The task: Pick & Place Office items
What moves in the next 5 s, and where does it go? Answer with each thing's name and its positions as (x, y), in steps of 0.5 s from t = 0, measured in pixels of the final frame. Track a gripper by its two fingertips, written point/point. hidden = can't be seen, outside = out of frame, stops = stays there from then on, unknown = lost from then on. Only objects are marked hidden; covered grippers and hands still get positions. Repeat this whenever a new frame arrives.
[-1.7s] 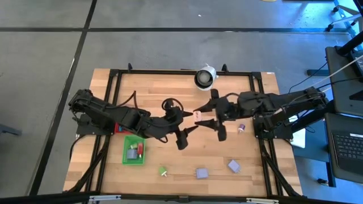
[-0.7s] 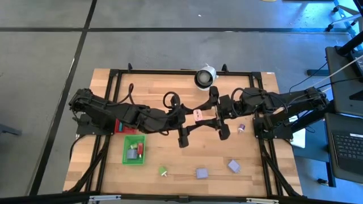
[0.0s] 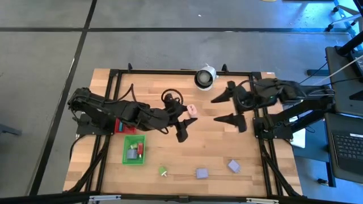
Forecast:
pink charger: (192, 111) hidden hidden hidden hidden (133, 143) stops
robot's left gripper: (193, 109)/(197, 118) (152, 132)/(157, 139) (131, 145)/(136, 151) (128, 144)/(133, 149) (124, 146)/(132, 153) (140, 143)/(148, 149) (159, 124)/(166, 131) (163, 110)/(169, 118) (162, 100)/(167, 109) (162, 97)/(167, 106) (162, 97)/(167, 106)
robot's right gripper: (214, 120)/(211, 103) (219, 125)/(218, 109) (215, 128)/(215, 112) (213, 129)/(213, 114) (221, 132)/(223, 118) (235, 132)/(239, 118) (231, 130)/(243, 126) (232, 124)/(244, 127) (233, 122)/(244, 127) (230, 121)/(241, 127) (233, 123)/(240, 125)

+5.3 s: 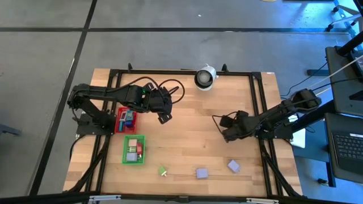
small purple charger: hidden hidden (215, 104) (211, 108) (206, 110) (201, 116) (201, 116) (201, 116) hidden hidden hidden
robot's left gripper: (162, 97)/(167, 106) (162, 95)/(168, 103) (164, 98)/(171, 105) (190, 107)/(194, 115) (196, 106)/(202, 110) (191, 112)/(199, 116) (194, 112)/(201, 117) (198, 115)/(201, 117) (197, 116)/(201, 118) (160, 128)/(164, 131) (130, 147)/(134, 151)
robot's right gripper: (231, 123)/(235, 125) (217, 107)/(221, 108) (210, 101)/(213, 96) (209, 110)/(210, 104) (202, 114)/(203, 108) (198, 119)/(199, 113) (195, 118)/(196, 112) (195, 118)/(196, 111) (197, 127)/(197, 114) (215, 133)/(217, 120) (217, 135)/(219, 122)

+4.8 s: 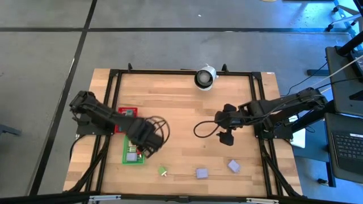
green charger: (163, 171) (163, 171) (163, 171) (163, 171) hidden hidden hidden hidden (191, 119) (187, 127) (183, 136)
robot's left gripper: (137, 140)/(141, 144) (130, 150)/(134, 153) (129, 148)/(135, 153) (155, 150)/(160, 157) (165, 172)/(160, 181) (166, 173)/(160, 179) (167, 166)/(162, 171) (174, 154)/(172, 159) (187, 123)/(189, 129) (195, 108)/(197, 115) (190, 125)/(191, 132)
robot's right gripper: (217, 135)/(219, 122) (215, 135)/(218, 122) (216, 140)/(219, 127) (218, 144)/(221, 132) (217, 146)/(222, 134) (218, 147)/(223, 136) (217, 145)/(223, 134) (216, 143)/(222, 132) (215, 141)/(221, 130) (212, 137)/(219, 126) (211, 135)/(219, 125)

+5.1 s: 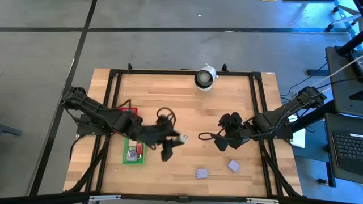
green charger: (183, 138) hidden hidden hidden hidden (134, 157) stops
lavender square charger: (234, 166) (234, 166) (234, 166) (234, 166) (234, 166) (234, 166) hidden hidden hidden (211, 122) (209, 115)
robot's left gripper: (183, 134)/(185, 141) (147, 149)/(150, 155) (132, 149)/(135, 154) (134, 152)/(138, 156) (132, 154)/(137, 161) (145, 148)/(151, 154) (154, 146)/(160, 152) (158, 143)/(163, 149) (159, 139)/(165, 145) (168, 131)/(173, 137) (187, 123)/(192, 133)
robot's right gripper: (211, 135)/(219, 125) (211, 135)/(219, 125) (209, 138)/(216, 127) (208, 143)/(215, 132) (216, 161)/(222, 151) (230, 166)/(240, 158) (229, 172)/(237, 162) (230, 171)/(235, 164) (225, 166)/(230, 160) (207, 131)/(211, 125) (205, 118)/(208, 110)

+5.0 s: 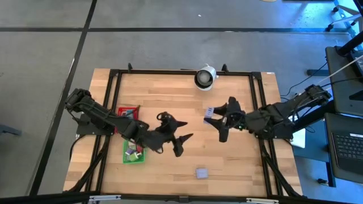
lavender square charger: (209, 115) (205, 102) (209, 83) (198, 78) (191, 80) (189, 80) (191, 79) (180, 81) hidden hidden hidden
robot's left gripper: (187, 123)/(192, 133) (192, 96)/(199, 105) (189, 91)/(197, 102) (184, 83)/(193, 95) (186, 76)/(195, 88) (187, 77)/(193, 84) (188, 78)/(192, 83) (178, 80)/(182, 84) (175, 106)/(178, 109) (135, 143)/(139, 147) (125, 141)/(130, 144)
robot's right gripper: (205, 118)/(208, 110) (202, 106)/(205, 97) (206, 83)/(211, 77) (194, 78)/(198, 74) (186, 81)/(189, 77) (186, 80)/(189, 76) (186, 81)/(188, 76) (190, 89)/(192, 81) (195, 101)/(195, 93) (198, 104)/(201, 96) (198, 104)/(201, 95)

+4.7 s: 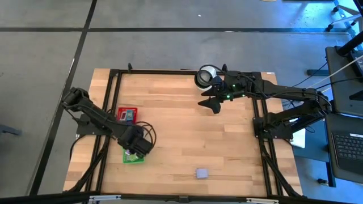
lavender square charger: (202, 173) (202, 173) (202, 173) (202, 173) (202, 173) (202, 173) (202, 173) (199, 146) (197, 110) (197, 105) (197, 102)
robot's left gripper: (128, 145)/(132, 148) (125, 140)/(131, 144) (129, 141)/(135, 146) (139, 137)/(145, 143) (147, 140)/(152, 145) (147, 140)/(153, 146) (148, 139)/(153, 145) (149, 138)/(154, 143) (157, 129)/(163, 133) (170, 114)/(177, 119) (184, 104)/(192, 109)
robot's right gripper: (198, 103)/(201, 95) (199, 106)/(202, 98) (197, 122)/(200, 114) (199, 159)/(202, 148) (204, 181)/(201, 167) (203, 179)/(201, 165) (202, 177)/(202, 169) (193, 157)/(196, 149) (196, 112)/(200, 104) (199, 102)/(205, 93) (196, 107)/(200, 98)

